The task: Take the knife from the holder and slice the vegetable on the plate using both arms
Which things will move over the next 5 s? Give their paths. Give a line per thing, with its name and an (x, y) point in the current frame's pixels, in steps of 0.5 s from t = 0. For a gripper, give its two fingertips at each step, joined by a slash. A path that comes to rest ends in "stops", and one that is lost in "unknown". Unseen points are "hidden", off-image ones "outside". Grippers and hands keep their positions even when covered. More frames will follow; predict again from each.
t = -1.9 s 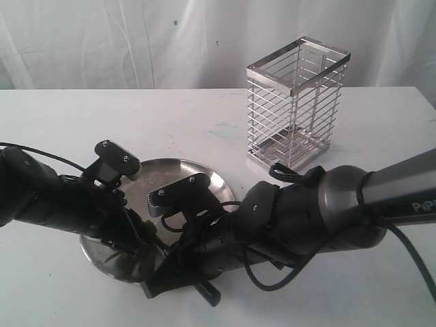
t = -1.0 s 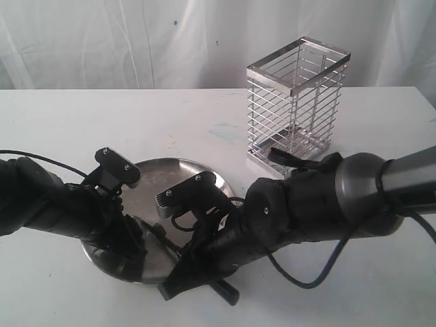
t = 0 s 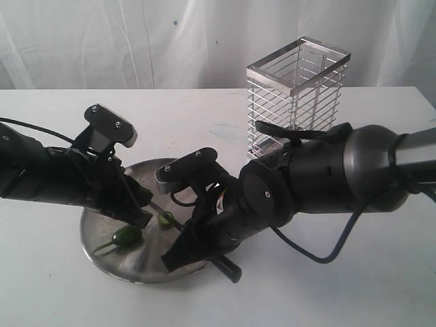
black knife: (187, 233) (186, 225) (186, 217) (186, 214) (189, 218) (193, 223) (187, 242) (183, 245) (184, 244) stops
small green cucumber: (123, 238) (126, 238) (129, 238) (134, 237) (143, 236) stops
robot's left gripper: (133, 186)/(154, 198) (125, 198)/(144, 213) (126, 221)/(140, 242) (142, 218)/(158, 229) (139, 216)/(163, 230) (111, 180)/(139, 192) (111, 182)/(138, 195) (111, 182)/(138, 195) (111, 182)/(138, 194) (111, 182)/(139, 194) (130, 183)/(134, 184)
robot's right gripper: (190, 249)/(198, 243) (191, 244)/(200, 239) (184, 223)/(194, 217) (184, 222)/(193, 217) (187, 228)/(196, 223) (192, 234)/(201, 228) (185, 251)/(194, 244) (184, 258)/(193, 251) (182, 246)/(191, 239) (185, 254)/(194, 246) (185, 254)/(194, 247)

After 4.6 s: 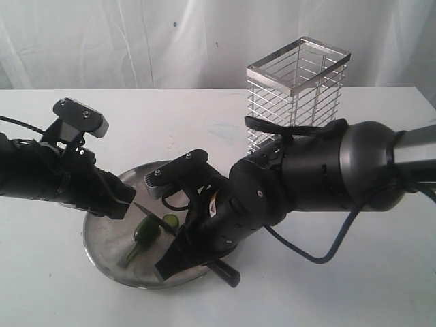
black knife: (185, 243) (186, 243) (187, 244) (187, 244) (189, 245) (189, 246) (192, 251) (195, 256) (196, 258) (196, 259) (201, 265)
small green cucumber: (144, 234) (144, 234) (144, 234) (144, 234) (144, 235) (145, 235) (145, 236) (146, 238) (147, 238) (148, 238) (150, 242)
robot's left gripper: (111, 182)/(139, 194) (136, 182)/(138, 183) (147, 186)/(149, 186) (151, 202)/(153, 203) (147, 220)/(154, 221) (140, 195)/(148, 196) (138, 219)/(145, 220) (136, 195)/(144, 196) (144, 218)/(151, 220) (145, 199)/(152, 200) (146, 217)/(153, 219)
robot's right gripper: (185, 254)/(194, 246) (186, 255)/(195, 248) (186, 256)/(195, 249) (187, 256)/(195, 249) (189, 259)/(197, 252) (189, 260)/(198, 253) (194, 271)/(202, 263) (194, 271)/(202, 264) (195, 272)/(203, 265) (195, 273)/(204, 266) (200, 280)/(208, 272)

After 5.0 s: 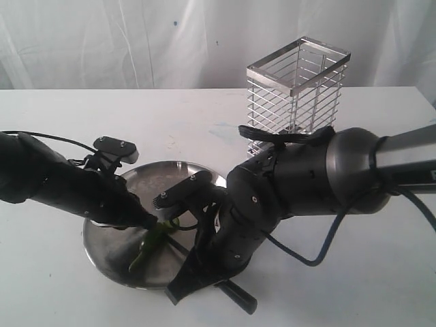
black knife: (201, 265) (201, 265) (203, 266) (206, 268) (208, 263) (212, 256) (229, 254) (216, 251) (206, 246) (213, 245) (218, 236)
cucumber slice: (172, 222) (172, 222) (172, 223) (173, 223) (173, 222) (173, 220) hidden (173, 219) (173, 219) (174, 218) (181, 209)
robot's left gripper: (146, 217)/(153, 219) (139, 227)/(159, 234) (136, 247)/(157, 253) (137, 246)/(158, 251) stops
robot's right gripper: (200, 280)/(208, 272) (201, 281)/(209, 274) (200, 281)/(209, 273) (210, 289)/(218, 280) (211, 281)/(219, 272) (212, 273)/(218, 264) (244, 271)/(249, 261) (225, 268)/(231, 258) (212, 266)/(218, 257) (221, 259)/(226, 250) (238, 240)/(243, 230)

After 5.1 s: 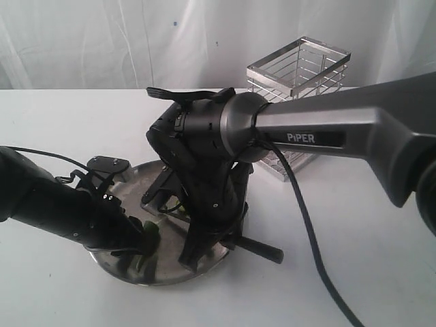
black knife: (219, 234) (224, 226) (223, 219) (211, 209) (181, 205) (161, 216) (156, 223) stops
small green cucumber: (149, 240) (148, 240) (148, 240) (148, 240) (148, 240) (135, 238) (128, 236) stops
robot's left gripper: (137, 244)/(158, 248) (135, 209)/(156, 214) (128, 195)/(150, 201) (130, 200)/(152, 205) (131, 202)/(153, 207) (131, 202)/(153, 207) (116, 158)/(129, 160) (104, 129)/(106, 130) stops
robot's right gripper: (232, 246)/(237, 237) (235, 241)/(240, 231) (231, 230)/(236, 221) (220, 225)/(227, 217) (174, 209)/(183, 208) (154, 211)/(176, 212) (188, 154)/(189, 154) (248, 130)/(248, 130) (325, 48)/(325, 48) (429, 207)/(429, 207) (423, 245)/(423, 245)

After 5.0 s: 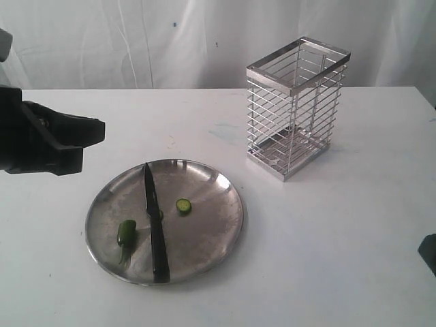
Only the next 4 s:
robot's left gripper: (103, 128)/(105, 129) (102, 128)/(105, 128) (93, 129)/(96, 129) outside outside outside stops

